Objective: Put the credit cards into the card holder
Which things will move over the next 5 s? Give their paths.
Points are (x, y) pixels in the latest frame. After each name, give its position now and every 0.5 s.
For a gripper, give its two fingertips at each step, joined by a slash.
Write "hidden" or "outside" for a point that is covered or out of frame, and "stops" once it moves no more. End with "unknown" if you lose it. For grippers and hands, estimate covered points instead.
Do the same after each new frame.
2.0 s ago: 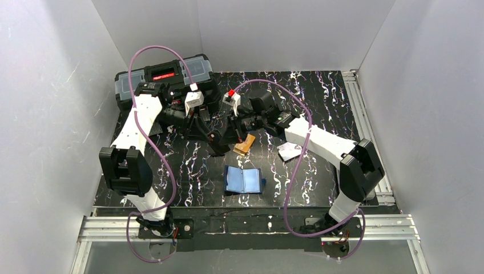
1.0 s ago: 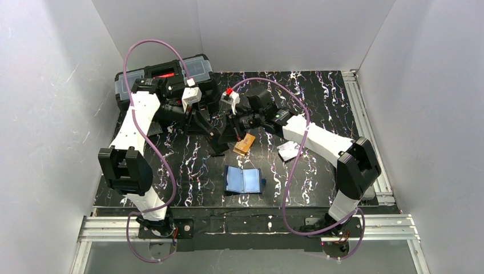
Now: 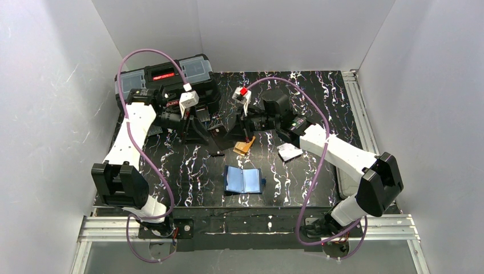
black credit card: (221, 137) (220, 137) (219, 136) (217, 135) (217, 135) (218, 134) (219, 131) (219, 125) (217, 119) (215, 121) (217, 126)
right gripper: (228, 139)/(226, 135) (226, 139)/(225, 135) (225, 137)/(223, 134) (223, 136)/(222, 133) (223, 136)/(222, 133) (224, 134)/(222, 131) (225, 131)/(224, 128) (225, 124)/(223, 121) (222, 118)/(220, 115) (219, 121)/(218, 118) (221, 126)/(220, 123)

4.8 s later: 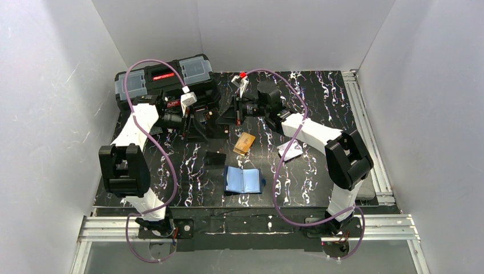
black credit card: (214, 123) (222, 130) (229, 138) (237, 145) (242, 159) (247, 176) (249, 184) (249, 181) (248, 179) stops
left gripper: (206, 142)/(208, 136) (206, 146)/(208, 141) (205, 150)/(208, 146) (204, 154)/(209, 151) (211, 160)/(215, 158) (221, 168)/(225, 164) (225, 174)/(228, 170) (227, 178)/(230, 174) (228, 181)/(231, 176) stops
right gripper: (218, 123)/(216, 120) (226, 129)/(224, 126) (234, 136)/(233, 133) (242, 143)/(241, 140) (248, 156)/(246, 153) (252, 171)/(250, 169) (253, 179)/(251, 177) (254, 176)/(251, 174) (253, 174)/(250, 172) stops

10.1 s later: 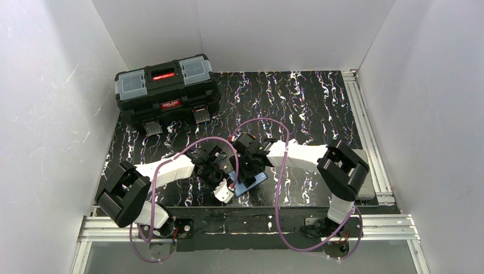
right gripper: (248, 178)/(244, 177) (251, 178)/(245, 176) (253, 176)/(246, 175) (252, 176)/(246, 175) (250, 176)/(243, 175) (249, 176)/(241, 174) (254, 168)/(244, 166) (253, 172)/(247, 171) (253, 174)/(248, 173) stops

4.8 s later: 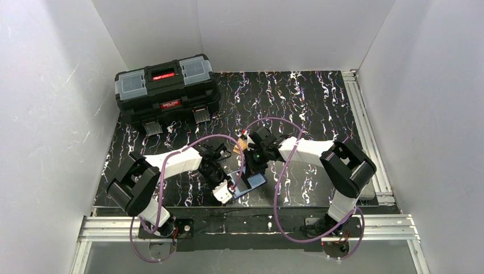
left gripper: (228, 184)/(231, 179) (227, 185)/(230, 180) (226, 186)/(229, 181) (226, 186)/(229, 181) (225, 186)/(228, 182) (224, 187)/(227, 182) (216, 169)/(224, 166) (211, 147)/(223, 145) (223, 141)/(232, 139) (229, 139)/(237, 137) (231, 141)/(239, 138)
right gripper: (250, 176)/(246, 174) (250, 176)/(246, 174) (249, 176)/(245, 175) (247, 176)/(243, 175) (246, 176)/(241, 175) (247, 162)/(240, 162) (252, 148)/(244, 148) (258, 141)/(250, 140) (256, 143)/(249, 140) (254, 147)/(246, 141) (253, 147)/(246, 141)

